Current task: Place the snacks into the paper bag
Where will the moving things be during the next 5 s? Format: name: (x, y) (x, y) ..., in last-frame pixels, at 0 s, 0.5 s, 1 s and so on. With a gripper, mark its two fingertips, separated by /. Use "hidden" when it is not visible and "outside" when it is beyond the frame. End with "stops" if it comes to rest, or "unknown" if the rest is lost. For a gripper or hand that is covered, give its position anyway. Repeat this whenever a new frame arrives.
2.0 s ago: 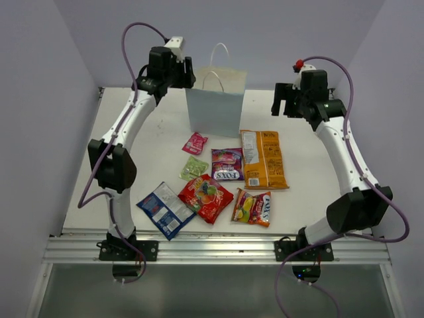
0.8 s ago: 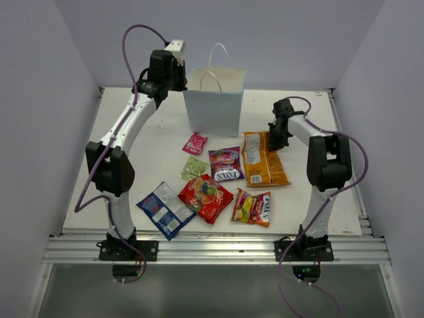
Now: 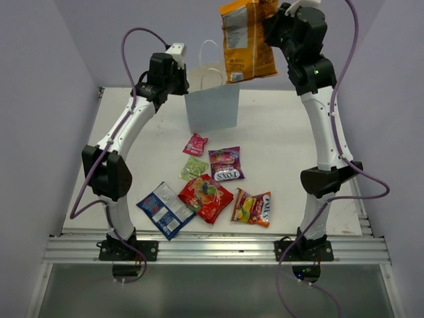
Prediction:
large orange chip bag: (249, 38) (227, 33) (223, 18) (215, 51) (214, 88) (215, 94) (214, 93) (214, 93) (212, 94) stops
red fruit candy bag: (205, 197) (205, 197) (205, 197) (205, 197) (205, 197) (205, 197) (205, 198) (203, 196) (212, 129) (217, 71) (213, 68)
robot's left gripper: (188, 85)/(188, 85) (190, 82)/(190, 82) (191, 82)/(191, 82) (191, 82)/(191, 82) (189, 83)/(189, 83) (187, 83)/(187, 83) (185, 86)/(185, 86) (185, 87)/(185, 87) (178, 84)/(178, 84) (179, 84)/(179, 84) (182, 84)/(182, 84)
robot's right gripper: (267, 21)/(267, 21) (241, 17)/(241, 17) outside (221, 39)/(221, 39) (216, 56)/(230, 58) (227, 118)/(243, 110) (210, 191)/(220, 181) (205, 186)/(205, 186) (217, 129)/(217, 129) (240, 44)/(240, 44) (220, 58)/(220, 58)

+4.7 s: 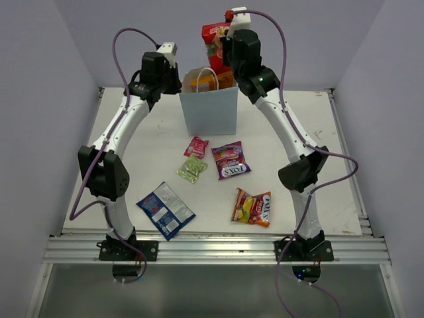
red fruit candy bag: (219, 48) (210, 83) (210, 103) (211, 107) stops
orange Fox's candy bag: (252, 207) (252, 207) (252, 207) (252, 207) (251, 208) (248, 196) (243, 103) (220, 70) (212, 99) stops
robot's left gripper: (181, 84)/(181, 84) (182, 84)/(182, 84) (186, 85)/(186, 85) stops
robot's right gripper: (228, 44)/(228, 44) (218, 80)/(218, 80) (220, 60)/(241, 57) (244, 169)/(261, 163) (244, 205)/(260, 201) (247, 210)/(247, 210) (242, 116)/(242, 116) (214, 71)/(215, 71) (206, 77)/(226, 73) (235, 159)/(252, 154) (229, 159)/(234, 158)

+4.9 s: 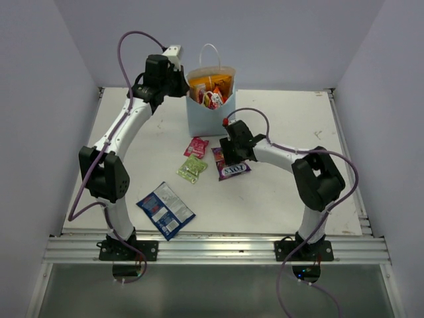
purple Fox's candy bag: (231, 161) (252, 153) (235, 68) (219, 83) (217, 90) stops
blue and white snack bag: (166, 211) (166, 211) (166, 211) (166, 211) (166, 211) (166, 211) (166, 211) (165, 211) (161, 212) (161, 211) (167, 192)
robot's right gripper: (227, 160)/(237, 157) (253, 150)/(253, 150) (244, 54)/(244, 54) (218, 87)/(218, 87) (209, 89)/(222, 87) (212, 132)/(224, 119) (190, 193)/(197, 182) (175, 212)/(180, 202) (175, 205)/(175, 205) (171, 214)/(178, 199) (171, 207)/(171, 206)

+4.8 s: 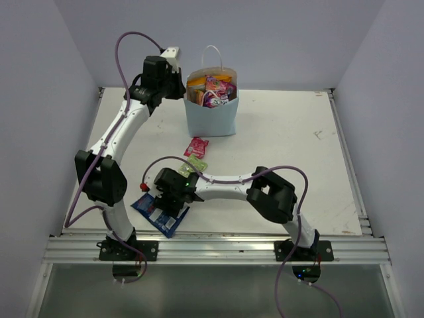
blue and white snack bag: (161, 211) (180, 152) (203, 80) (217, 54) (215, 86) (213, 85) stops
robot's right gripper: (171, 212)/(175, 202) (186, 195)/(186, 195) (237, 61)/(238, 61) (213, 87)/(213, 87) (216, 98)/(216, 98) (212, 100)/(212, 100) (215, 100)/(215, 100) (208, 98)/(220, 95) (216, 96)/(233, 87) (194, 171)/(204, 158) (188, 172)/(198, 160)

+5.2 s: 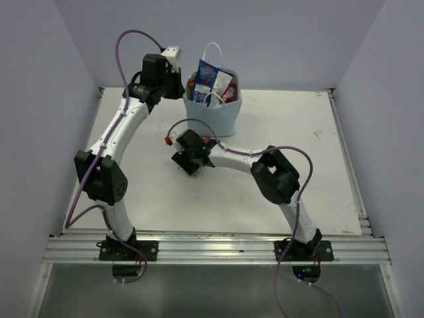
small green snack packet: (191, 165) (196, 160) (212, 68) (212, 75) (213, 84) stops
small pink snack packet: (199, 146) hidden (200, 147) (200, 148) (200, 148) hidden hidden (200, 147) (198, 142) (199, 118) (214, 75)
robot's right gripper: (188, 169)/(196, 160) (199, 161)/(199, 161) (222, 43)/(223, 43) (207, 88)/(215, 85) (210, 79)/(231, 69) (194, 168)/(206, 153) (186, 159)/(199, 147) (193, 148)/(207, 139) (199, 146)/(200, 145) (205, 136)/(205, 136) (228, 41)/(228, 41)

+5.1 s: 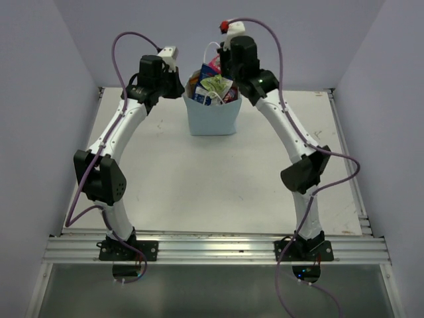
light blue paper bag: (212, 101) (213, 101) (213, 101) (214, 100) (216, 107) (220, 129) (227, 138) (228, 139) (228, 141) (226, 148) (222, 161)
large orange chip bag: (211, 96) (211, 96) (211, 96) (212, 96) (213, 102) (215, 123) (223, 132) (226, 132) (227, 133) hidden (221, 152)
blue and white snack bag: (213, 87) (211, 88) (212, 88) (212, 88) (214, 96) (214, 118) (221, 126) (223, 127) (224, 130) (222, 136) (217, 148)
small green snack packet: (214, 85) (211, 89) (212, 87) (214, 86) (215, 93) (215, 116) (221, 125) (224, 126) (225, 129) (224, 135) (219, 146)
small pink snack packet: (218, 65) (228, 96) (228, 95) (228, 94) (229, 101) (231, 121) (241, 134) (244, 136) (244, 139) (242, 146) (238, 159)
robot's left gripper: (183, 89)/(183, 89) (185, 88)/(185, 88) (185, 87)/(185, 87) (186, 87)/(186, 87) (188, 91)/(188, 91) (178, 87)/(178, 87) (182, 113)/(193, 113) (195, 124)/(208, 122) (208, 134)/(208, 134) (205, 139)/(205, 139) (192, 143)/(199, 142)
robot's right gripper: (223, 60)/(223, 60) (216, 82)/(235, 77) (228, 90)/(246, 85) (243, 90)/(243, 90) (241, 94)/(241, 94) (240, 112)/(240, 112) (248, 124)/(248, 124) (250, 125)/(250, 125) (252, 128)/(252, 128) (248, 135)/(248, 135) (243, 146)/(252, 142)

